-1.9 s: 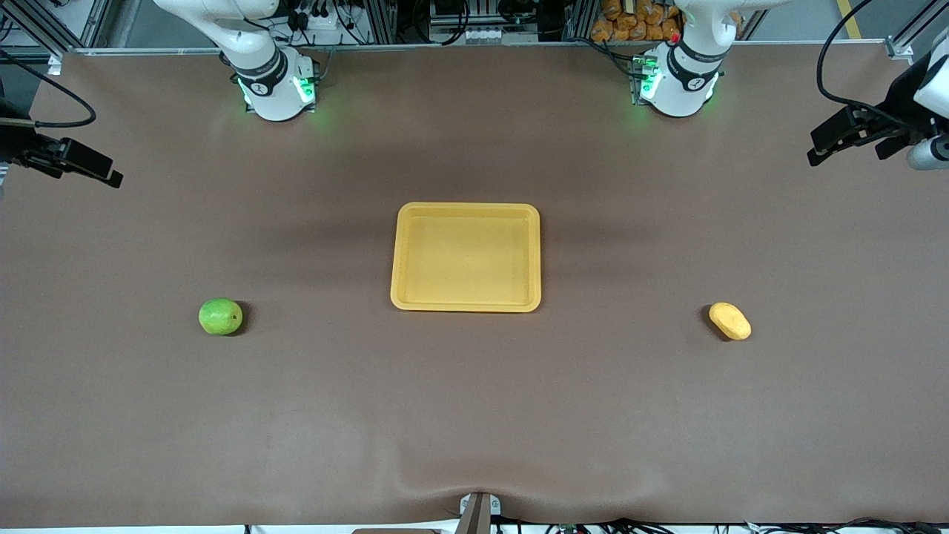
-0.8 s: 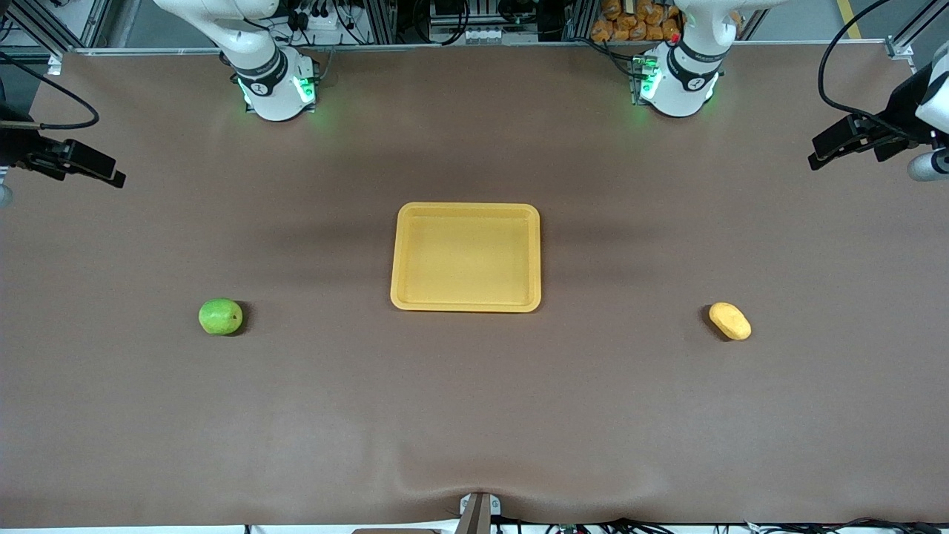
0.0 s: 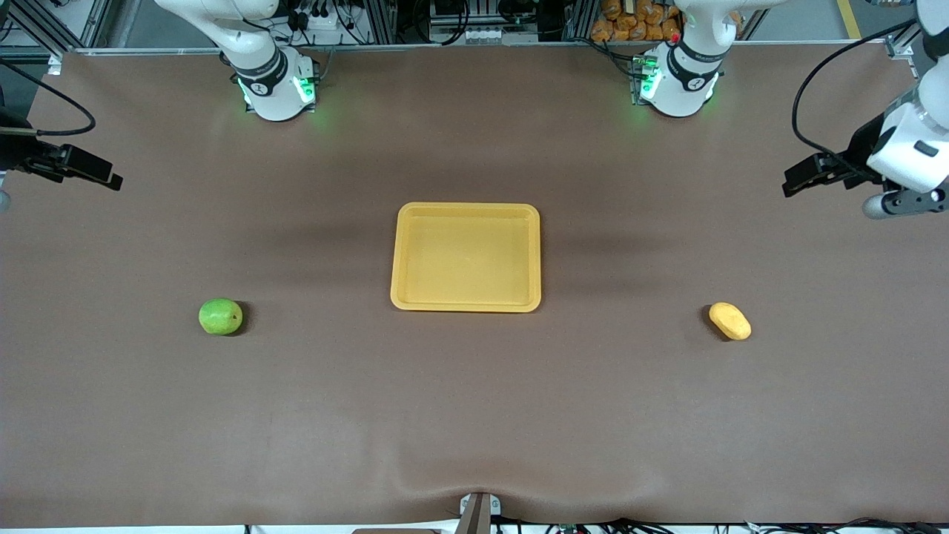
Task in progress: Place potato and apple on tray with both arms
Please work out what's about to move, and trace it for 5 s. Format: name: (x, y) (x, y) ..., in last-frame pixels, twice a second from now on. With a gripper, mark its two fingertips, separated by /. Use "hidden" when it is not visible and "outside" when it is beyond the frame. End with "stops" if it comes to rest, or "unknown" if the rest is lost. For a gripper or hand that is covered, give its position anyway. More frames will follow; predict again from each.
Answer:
green apple: (221, 316) (221, 316) (221, 316) (221, 316) (221, 316) (223, 314) (230, 313) (256, 303) (311, 290) (383, 273) (404, 266)
robot's left gripper: (793, 195)/(850, 186) (779, 214)/(832, 205) (767, 235)/(815, 224) (763, 250)/(806, 235) (753, 267)/(787, 242) (752, 284)/(779, 254) (751, 294)/(774, 260) (747, 312)/(765, 278) (737, 330)/(753, 297) (735, 335)/(752, 304) (734, 336)/(751, 306)
robot's right gripper: (65, 177)/(118, 184) (95, 218)/(144, 225) (135, 268)/(179, 275) (172, 311)/(211, 314) (195, 322)/(232, 325) (205, 313)/(240, 316) (210, 311)/(238, 313) (231, 303)/(261, 307) (296, 286)/(327, 297) (368, 266)/(399, 277) (405, 260)/(437, 261)

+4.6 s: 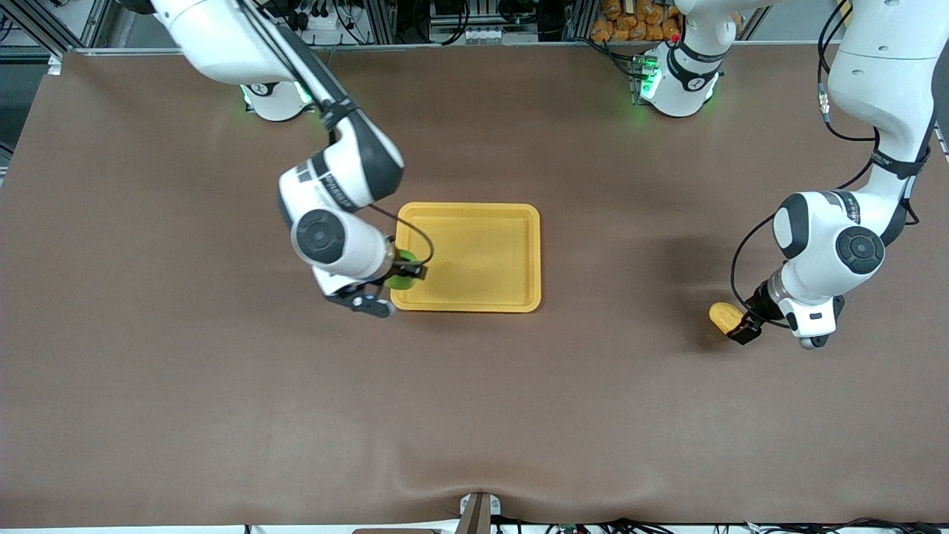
green apple: (399, 270) (406, 265) (413, 259) (420, 254) stops
yellow potato: (730, 320) (726, 320) (723, 319) (719, 319) (694, 316) (669, 313) (635, 306) (593, 297) hidden (522, 261) (519, 252)
robot's left gripper: (736, 335)/(753, 304) (733, 336)/(750, 306) (732, 334)/(744, 312) (721, 333)/(731, 316) (691, 335)/(703, 319) (671, 329)/(686, 314) (631, 320)/(650, 307) (579, 304)/(601, 295) (535, 283)/(559, 278) (513, 276)/(537, 273) (506, 259)/(529, 256)
robot's right gripper: (383, 263)/(414, 272) (410, 256)/(441, 256) (409, 248)/(439, 248) (409, 248)/(439, 249) (405, 251)/(444, 252) (358, 259)/(400, 265) (249, 286)/(294, 295) (154, 253)/(204, 256) (74, 193)/(130, 190) (59, 163)/(120, 159) (61, 171)/(123, 167)

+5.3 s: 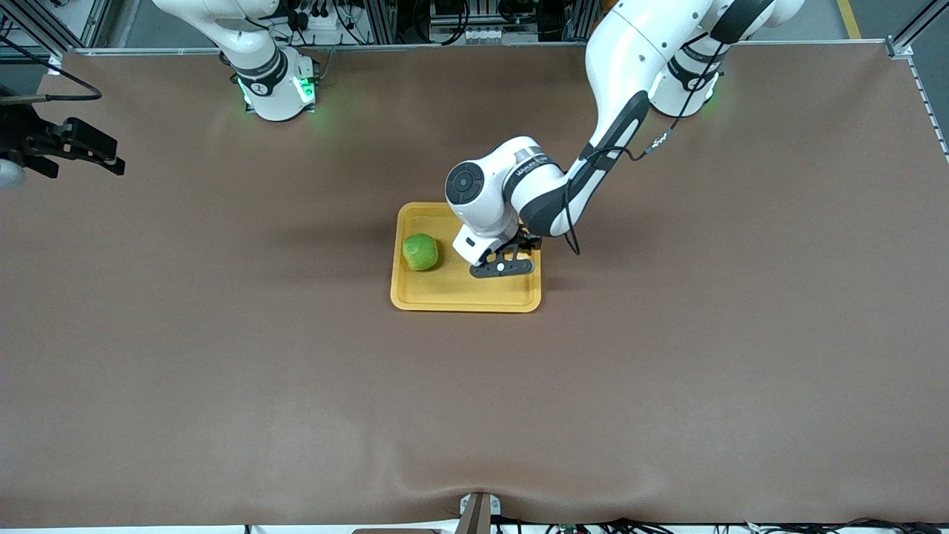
robot's left gripper: (508, 255)/(530, 253) (506, 252)/(527, 250) (508, 253)/(529, 251) (501, 253)/(536, 249) (499, 258)/(536, 252) (520, 269)/(564, 256) (584, 253)/(636, 238) (677, 232)/(738, 222) (790, 207)/(856, 205) (811, 202)/(877, 201) (796, 187)/(863, 188)
robot's right gripper: (59, 172)/(120, 168) (60, 175)/(121, 172) (63, 174)/(122, 171) (62, 176)/(119, 172) (56, 181)/(115, 178) (45, 195)/(105, 186) (44, 195)/(104, 186) (46, 192)/(106, 183) (46, 191)/(106, 184) stops

